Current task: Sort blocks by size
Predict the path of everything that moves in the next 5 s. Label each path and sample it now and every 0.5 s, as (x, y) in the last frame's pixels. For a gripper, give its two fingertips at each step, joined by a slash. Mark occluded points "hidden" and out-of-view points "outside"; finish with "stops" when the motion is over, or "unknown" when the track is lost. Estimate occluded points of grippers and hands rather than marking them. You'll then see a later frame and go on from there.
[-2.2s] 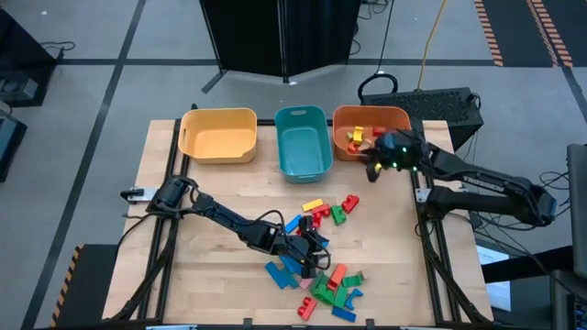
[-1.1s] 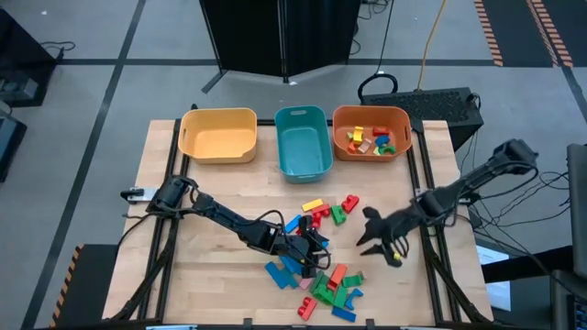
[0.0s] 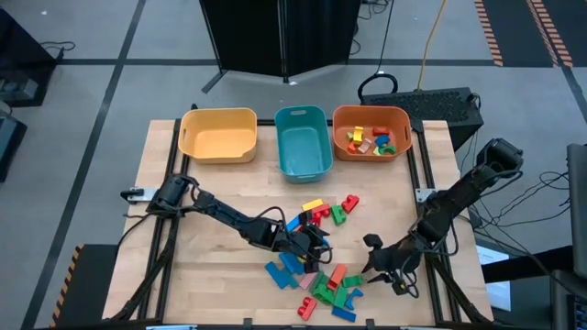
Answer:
natural wood block: (363, 275) (363, 274) (362, 272) (362, 272) (362, 272) (359, 270) (353, 264) (350, 262) (349, 260) (349, 255) (351, 233)
robot's right gripper: (367, 283)/(363, 275) (364, 280)/(359, 270) (370, 273)/(362, 253) (368, 272)/(361, 252) (365, 276)/(358, 256) (362, 269)/(358, 260) (357, 261)/(357, 259) (357, 266)/(355, 252) (345, 266)/(347, 244) (346, 261)/(347, 247) (343, 247)/(344, 240)

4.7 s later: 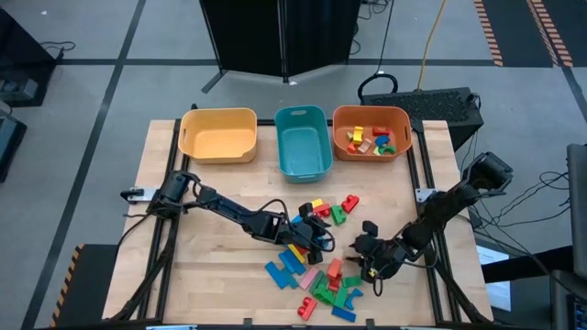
natural wood block: (349, 253) (352, 220) (358, 186) (366, 153) hidden hidden (372, 148) stops
robot's left gripper: (331, 226)/(333, 237) (330, 226)/(332, 237) (330, 221)/(332, 233) (330, 223)/(332, 235) (331, 220)/(333, 232) (332, 216)/(333, 228) (335, 208)/(337, 220) (340, 197)/(341, 209) (341, 202)/(341, 214) (343, 227)/(341, 239) (328, 246)/(324, 258)
robot's right gripper: (346, 258)/(347, 250) (345, 231)/(347, 223) (355, 175)/(360, 169) (366, 144)/(372, 140) (363, 135)/(369, 133) (362, 140)/(369, 137) (360, 133)/(372, 128) (353, 146)/(361, 138) (341, 183)/(344, 172) (338, 227)/(339, 214) (342, 261)/(338, 248)

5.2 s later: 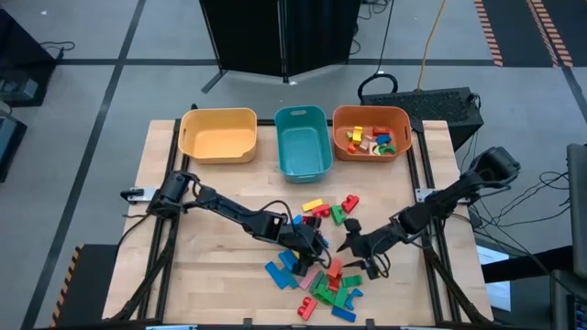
orange rectangular block: (335, 268) (335, 268) (333, 268) (331, 268) (324, 266) (322, 266) (321, 267) (319, 269) (319, 269) (320, 267) (318, 264)
robot's left gripper: (327, 247)/(324, 259) (327, 247)/(324, 259) (327, 247)/(324, 259) (327, 246)/(324, 258) (325, 244)/(323, 256) (318, 240)/(316, 252) (319, 244)/(317, 256) (316, 255)/(313, 267) (313, 263)/(310, 276) stops
robot's right gripper: (342, 266)/(337, 253) (340, 270)/(333, 258) (338, 269)/(331, 257) (336, 270)/(329, 259) (332, 262)/(328, 257) (328, 259)/(324, 250) (330, 264)/(327, 253) (325, 273)/(325, 260) (317, 277)/(318, 265) (322, 274)/(323, 262) (324, 264)/(325, 257)

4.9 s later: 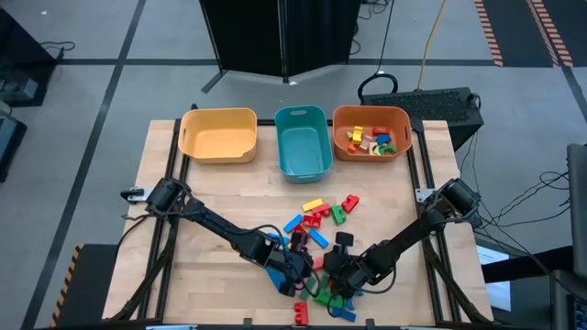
orange rectangular block: (319, 263) (314, 268) (314, 267) (323, 249) (337, 220) (351, 176) (360, 142) (363, 138) (364, 142) stops
robot's left gripper: (313, 261)/(310, 273) (308, 249)/(308, 261) (308, 249)/(308, 261) (305, 248)/(305, 260) (303, 246)/(303, 258) (302, 240)/(303, 252) (300, 237)/(301, 249) (297, 235)/(299, 247) (297, 235)/(300, 247) (300, 234)/(303, 246) (310, 244)/(311, 256)
robot's right gripper: (324, 265)/(325, 256) (325, 269)/(325, 254) (322, 269)/(320, 257) (325, 259)/(324, 252) (338, 227)/(338, 220) (352, 180)/(354, 174) (360, 144)/(364, 139) (363, 143)/(367, 139) (361, 138)/(370, 132) (366, 137)/(375, 129) (357, 170)/(362, 159)

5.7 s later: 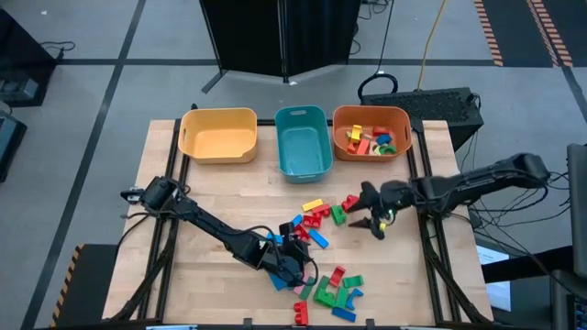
red notched block: (337, 276) (337, 276) (337, 276) (337, 276) (338, 272) (342, 261) (345, 251) (350, 227) (357, 182) (364, 149) (358, 146)
robot's left gripper: (310, 245)/(312, 257) (310, 243)/(313, 255) (310, 243)/(313, 255) (311, 242)/(313, 254) (311, 242)/(313, 254) (311, 242)/(313, 254) (311, 242)/(313, 254) (310, 242)/(313, 254) (311, 240)/(313, 252) (312, 236)/(314, 248) (313, 233)/(314, 246)
robot's right gripper: (348, 226)/(346, 213) (344, 245)/(342, 232) (343, 259)/(340, 246) (341, 269)/(336, 255) (336, 269)/(333, 255) (341, 266)/(339, 255) (341, 255)/(340, 253) (351, 223)/(351, 221) (358, 177)/(358, 175) (370, 138)/(371, 137) (368, 135)/(370, 134)

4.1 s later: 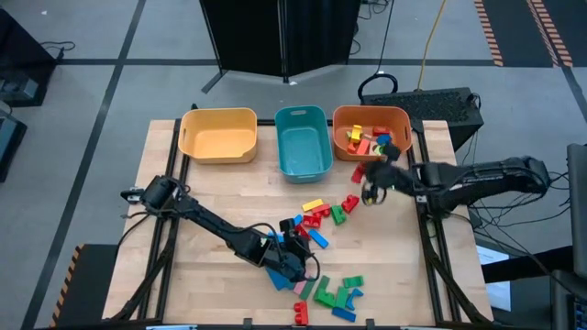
red notched block: (359, 173) (365, 143) (358, 147) stops
robot's left gripper: (311, 239)/(314, 252) (312, 235)/(314, 248) (313, 232)/(315, 245) (314, 228)/(316, 240) (314, 228)/(316, 240) (314, 226)/(316, 238) (315, 230)/(317, 243) stops
robot's right gripper: (360, 167)/(361, 165) (368, 136)/(370, 134) (367, 136)/(368, 135) (365, 135)/(370, 131) (366, 137)/(372, 132) (357, 166)/(360, 159) (351, 201)/(353, 193) (349, 246)/(348, 237) (356, 280)/(353, 271) (362, 287)/(357, 271) (363, 289)/(360, 272)

